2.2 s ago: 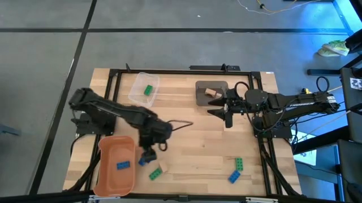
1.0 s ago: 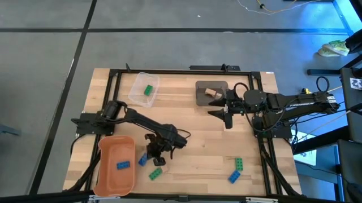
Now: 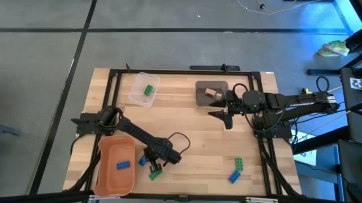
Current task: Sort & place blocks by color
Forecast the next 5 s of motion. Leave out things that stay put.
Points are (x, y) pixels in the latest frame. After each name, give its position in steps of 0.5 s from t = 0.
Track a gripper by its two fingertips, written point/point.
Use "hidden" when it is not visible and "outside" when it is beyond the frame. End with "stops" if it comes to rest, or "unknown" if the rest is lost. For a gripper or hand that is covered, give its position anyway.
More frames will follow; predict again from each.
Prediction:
blue toy brick: (144, 160) (141, 160) (145, 157) (148, 155) (148, 155) hidden hidden hidden (158, 152) stops
robot's left gripper: (145, 156)/(145, 156) (144, 156)/(144, 156) (149, 154)/(149, 154) (157, 137)/(157, 137) (144, 154)/(144, 154) (138, 156)/(138, 156) (144, 157)/(144, 157) (155, 148)/(155, 148) (168, 138)/(168, 138) (176, 124)/(176, 124) (169, 119)/(169, 119)

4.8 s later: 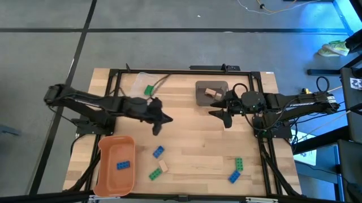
blue toy brick: (158, 152) (158, 152) (158, 152) (158, 152) (158, 152) hidden hidden hidden hidden hidden (165, 117)
robot's left gripper: (173, 120)/(173, 120) (169, 118)/(169, 119) (169, 116)/(169, 121) (169, 110)/(170, 120) (165, 120)/(167, 131) (159, 145)/(163, 156) (152, 146)/(160, 154) (154, 146)/(162, 154) (156, 149)/(162, 157) (156, 147)/(158, 150) (163, 122)/(165, 127)

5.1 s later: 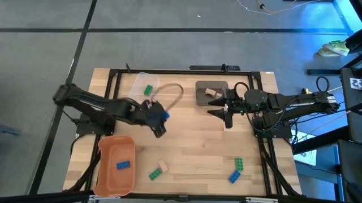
blue toy brick: (165, 117) (155, 108) (154, 108) (144, 118) (125, 143) hidden hidden hidden hidden (120, 150) (120, 150)
robot's left gripper: (164, 116)/(166, 120) (157, 106)/(158, 110) (156, 106)/(157, 110) (148, 114)/(148, 118) (120, 151)/(120, 156) (115, 162)/(115, 168) (117, 156)/(118, 164) (116, 157)/(117, 165) (127, 164)/(126, 171) (157, 107)/(155, 114) (159, 94)/(159, 102)

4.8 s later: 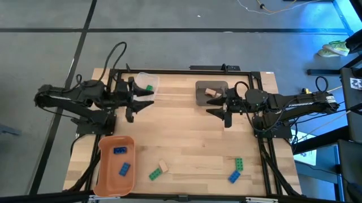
blue toy brick: (234, 176) (234, 176) (234, 176) (234, 176) hidden (234, 176) hidden hidden hidden (217, 149) (216, 149)
robot's left gripper: (154, 92)/(154, 101) (161, 100)/(161, 106) (161, 101)/(161, 108) (161, 104)/(161, 112) (161, 102)/(161, 109) (160, 99)/(161, 106) (160, 99)/(161, 106) (160, 97)/(161, 104) (160, 97)/(161, 104) (159, 95)/(161, 102) (160, 99)/(161, 106)
robot's right gripper: (206, 110)/(207, 103) (206, 110)/(207, 102) (207, 113)/(206, 105) (209, 123)/(207, 115) (225, 176)/(223, 172) (239, 185)/(240, 185) (236, 181)/(236, 181) (214, 155)/(214, 155) (209, 145)/(210, 144) (217, 147)/(221, 142) (216, 154)/(222, 146)

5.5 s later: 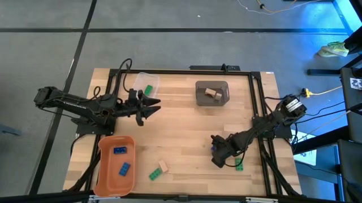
blue toy brick: (215, 149) (206, 141) (197, 133) (196, 132) (194, 131) (192, 134) (192, 134) (183, 123) (166, 107) (159, 105) (156, 106)
robot's left gripper: (161, 101)/(161, 107) (173, 110)/(173, 116) (192, 118)/(192, 127) (192, 125)/(192, 135) (193, 126)/(193, 136) (193, 130)/(193, 139) (193, 132)/(193, 137) (185, 123)/(185, 127) (167, 105)/(168, 109) (157, 103)/(157, 107) (157, 104)/(157, 108)
robot's right gripper: (218, 157)/(224, 149) (221, 151)/(224, 146) (199, 139)/(201, 135) (198, 138)/(199, 133) (196, 138)/(197, 134) (194, 140)/(195, 135) (194, 141)/(194, 136) (202, 138)/(204, 127) (207, 133)/(211, 122) (196, 121)/(198, 111) (196, 117)/(197, 106)

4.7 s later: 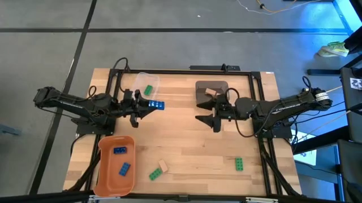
blue toy brick: (157, 105) (156, 107) (154, 115) (135, 136) hidden hidden hidden (120, 154) stops
robot's left gripper: (157, 103)/(157, 107) (157, 104)/(156, 108) (157, 113)/(156, 117) (137, 135)/(135, 140) (118, 158)/(117, 163) (120, 158)/(120, 167) (129, 147)/(131, 158) (149, 107)/(149, 117) (158, 109)/(157, 117) (157, 105)/(157, 114) (157, 104)/(158, 112)
robot's right gripper: (196, 117)/(197, 106) (196, 118)/(197, 107) (196, 118)/(197, 107) (196, 119)/(197, 109) (198, 128)/(199, 117) (199, 129)/(200, 117) (198, 128)/(199, 117) (197, 125)/(198, 116) (197, 124)/(198, 114) (204, 133)/(207, 124) (227, 157)/(239, 153)

